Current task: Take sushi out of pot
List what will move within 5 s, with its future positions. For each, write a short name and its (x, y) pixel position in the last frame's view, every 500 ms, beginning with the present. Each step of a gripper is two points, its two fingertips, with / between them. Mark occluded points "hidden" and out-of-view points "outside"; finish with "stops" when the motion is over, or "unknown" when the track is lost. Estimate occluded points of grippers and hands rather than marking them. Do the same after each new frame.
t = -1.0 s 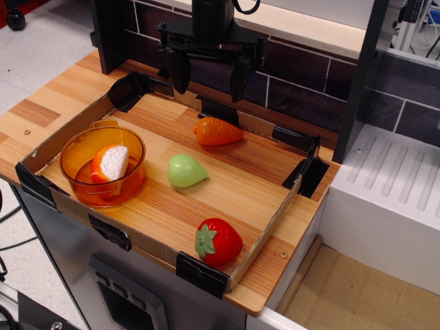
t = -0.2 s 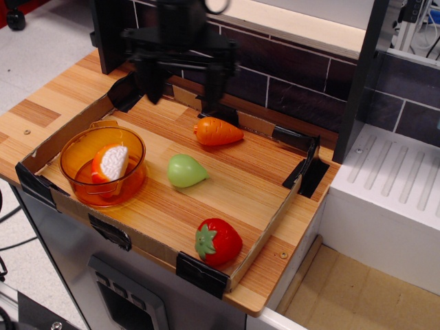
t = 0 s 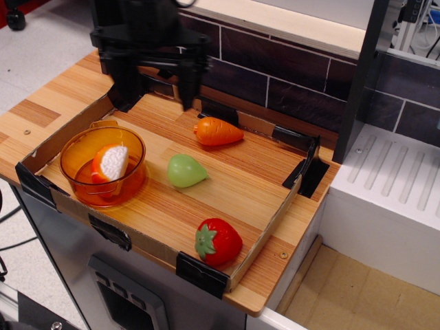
salmon sushi piece: (110, 168) (110, 168) (109, 169) (106, 170) (104, 171) (86, 143) (101, 104) (178, 114) (252, 148) (255, 163) (256, 172)
black robot gripper: (126, 102)/(188, 110) (69, 123)/(124, 131) (51, 145)/(102, 150) (66, 159)/(112, 163) (80, 173)/(122, 176) (64, 146)/(104, 146) (79, 111)/(121, 108) (156, 122)/(198, 121) (232, 155)/(273, 157) (226, 166)/(275, 169) (222, 173)/(276, 177)

